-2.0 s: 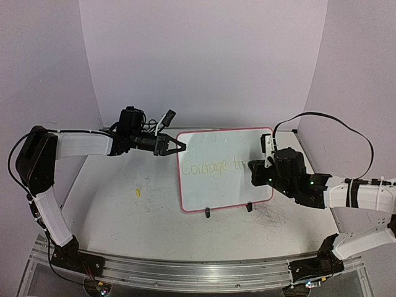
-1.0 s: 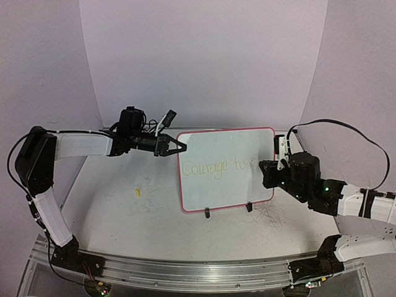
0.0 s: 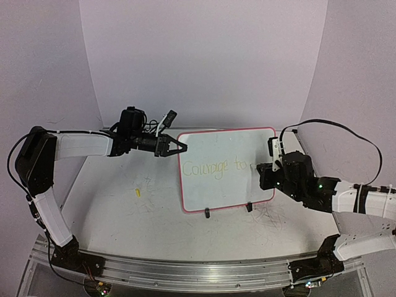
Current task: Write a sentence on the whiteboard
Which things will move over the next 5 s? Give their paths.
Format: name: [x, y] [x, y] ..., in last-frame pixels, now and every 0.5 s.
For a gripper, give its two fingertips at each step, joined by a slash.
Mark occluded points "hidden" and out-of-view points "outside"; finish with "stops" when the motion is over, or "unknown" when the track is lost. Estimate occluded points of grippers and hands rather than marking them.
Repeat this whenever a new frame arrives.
white marker: [260, 168] [262, 161] [261, 159] [260, 164] [264, 169] [264, 168] [265, 166] [266, 165] [264, 165] [265, 168] [270, 166]
right gripper: [256, 168]/[257, 165] [257, 161]/[259, 158] [256, 159]/[258, 156] [256, 164]/[257, 161] [260, 169]/[261, 166] [260, 168]/[261, 165] [261, 166]/[262, 164] [262, 165]/[263, 162] [260, 165]/[261, 162] [261, 168]/[262, 166] [266, 166]/[267, 163]

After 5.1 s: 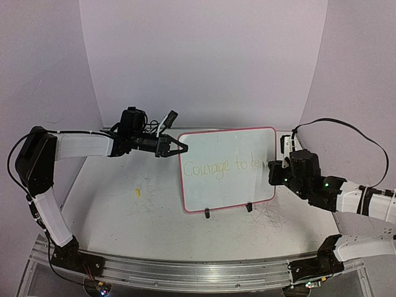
white marker: [272, 165] [271, 163] [269, 165] [270, 167] [272, 162] [272, 162] [276, 167] [278, 164] [275, 161] [275, 166] [277, 157]
right gripper: [267, 165]/[269, 162] [267, 163]/[268, 160] [264, 165]/[266, 162] [266, 167]/[267, 164] [268, 162]/[269, 159] [269, 162]/[269, 160] [272, 167]/[272, 164] [274, 164]/[275, 161] [271, 161]/[272, 158] [271, 166]/[272, 163] [272, 157]/[274, 154]

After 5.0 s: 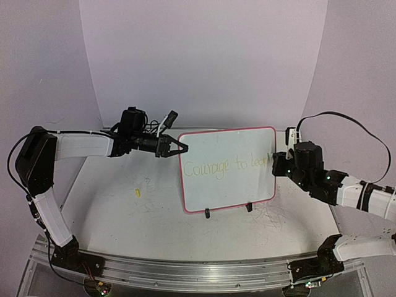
white marker: [277, 157] [278, 159] [278, 167] [247, 178] [216, 193] [207, 192] [203, 192] [204, 196] [209, 196] [205, 191] [204, 197]
right gripper: [272, 157]/[273, 154] [274, 159]/[275, 157] [273, 167]/[274, 165] [242, 179]/[243, 176] [210, 193]/[212, 191] [202, 192]/[203, 190] [199, 192]/[199, 189] [200, 196]/[201, 194] [205, 196]/[206, 194] [202, 191]/[202, 189] [200, 197]/[200, 195]

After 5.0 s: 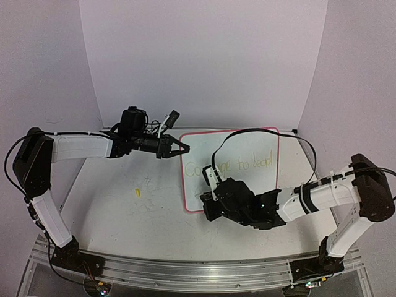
white marker: [204, 197] [206, 200] [207, 199] [206, 194] [205, 191] [207, 196] [210, 194] stops
right gripper: [200, 197]/[200, 195] [202, 200]/[203, 198] [203, 200]/[204, 197] [203, 194]/[203, 191] [201, 191]/[202, 189] [204, 196]/[204, 194] [206, 194]/[207, 191] stops

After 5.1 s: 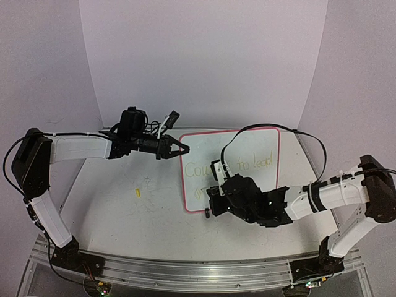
white marker: [210, 192] [211, 198] [211, 198] [210, 194] [212, 192] [216, 192] [217, 198] [221, 196] [221, 198] [233, 184] [254, 165]
right gripper: [206, 192]/[207, 189] [207, 198]/[208, 196] [207, 198]/[208, 196] [206, 194]/[207, 192] [209, 192]/[209, 189] [212, 192]/[213, 190] [214, 198]/[214, 195] [217, 196]/[218, 194] [217, 198]/[218, 195] [228, 184]/[229, 182] [250, 165]/[251, 163]

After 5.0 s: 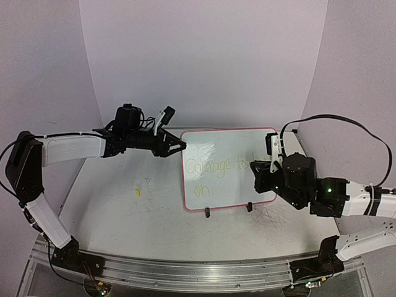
white marker: [254, 165] [256, 162] [249, 164] [248, 165] [247, 165] [229, 155] [210, 144] [202, 133] [197, 131] [194, 130] [193, 129]
yellow marker cap: [138, 192] [138, 192] [138, 192] [138, 192] [139, 193] [148, 163] [158, 131] [162, 124] stops
left gripper: [185, 147]/[186, 144] [166, 141]/[166, 137] [141, 171]/[142, 168] [138, 190]/[139, 185] [139, 194]/[140, 189] [147, 162]/[147, 158] [154, 128]/[154, 124] [158, 120]/[158, 116] stops
right gripper: [250, 165]/[251, 163] [251, 162]/[252, 160] [244, 164]/[245, 161] [242, 165]/[243, 162] [241, 165]/[243, 162] [224, 155]/[225, 152] [205, 145]/[207, 142] [199, 134]/[200, 130] [195, 132]/[196, 129] [192, 131]/[194, 128] [192, 131]/[193, 127]

